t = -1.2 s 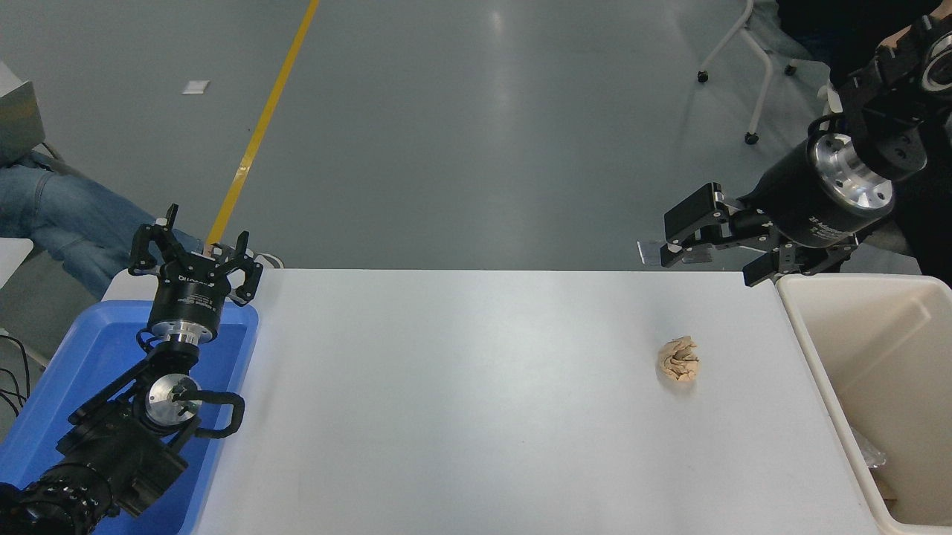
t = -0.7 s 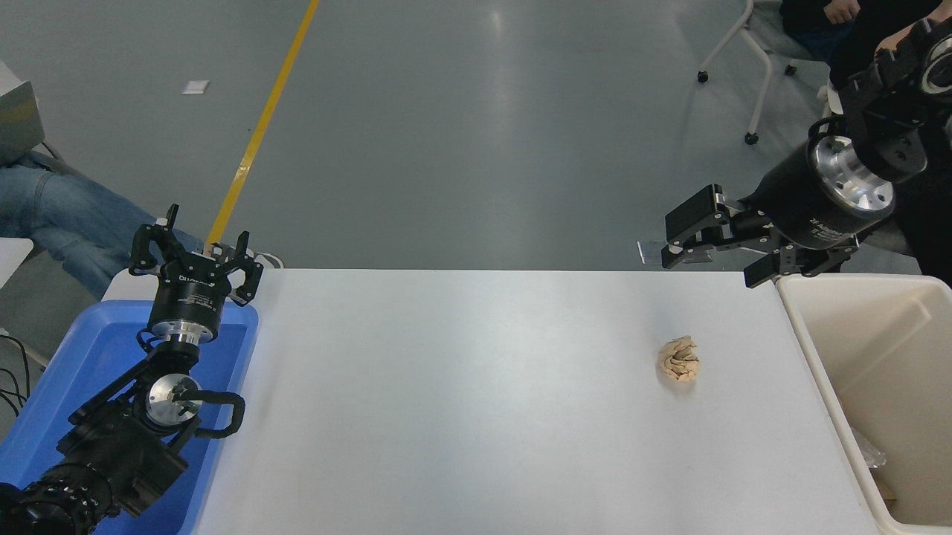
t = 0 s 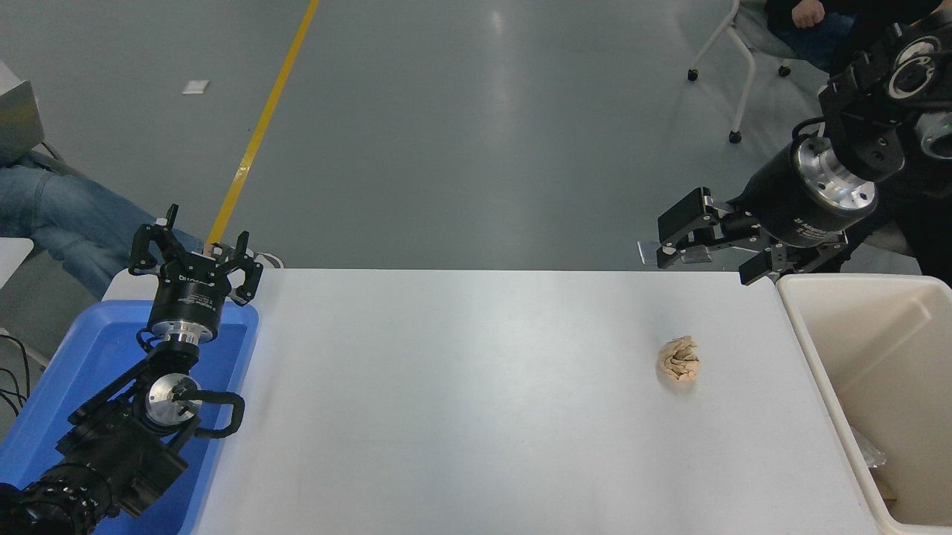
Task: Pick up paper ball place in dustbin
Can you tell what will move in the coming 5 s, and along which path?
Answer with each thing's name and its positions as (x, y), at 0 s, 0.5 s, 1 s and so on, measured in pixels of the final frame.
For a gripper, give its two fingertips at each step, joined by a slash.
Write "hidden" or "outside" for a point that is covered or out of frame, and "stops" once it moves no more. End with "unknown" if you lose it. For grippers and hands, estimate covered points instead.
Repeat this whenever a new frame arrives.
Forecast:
crumpled brown paper ball: (680, 360) (680, 360) (680, 360) (680, 360) (680, 360) (680, 360) (679, 360) (680, 365) (698, 330) (719, 253) (768, 160)
robot's right gripper: (664, 257)/(740, 273) (660, 252)/(733, 268) (669, 246)/(741, 264) (670, 189)/(736, 205) (673, 213)/(733, 228) (658, 292)/(711, 313) (661, 329)/(712, 355) (678, 354)/(689, 360) (693, 333)/(696, 335) (716, 246)/(723, 249) (763, 140)/(771, 144)

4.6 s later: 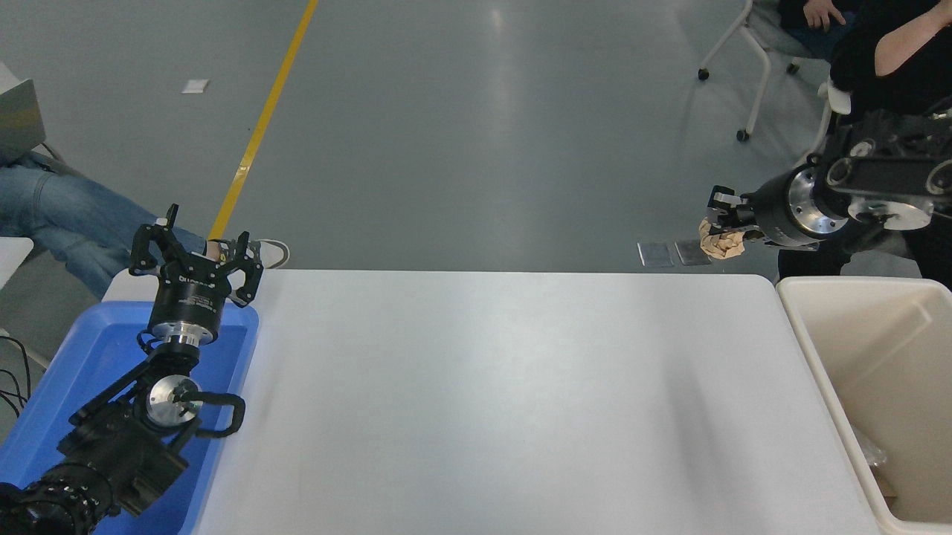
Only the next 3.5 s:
crumpled brown paper ball: (723, 238) (779, 142) (875, 171) hidden hidden hidden hidden hidden
robot's right gripper: (722, 224)/(729, 227) (773, 133)/(781, 137) (871, 150)/(881, 156) outside outside (936, 352)/outside (929, 341)/outside (857, 217)/(903, 262)

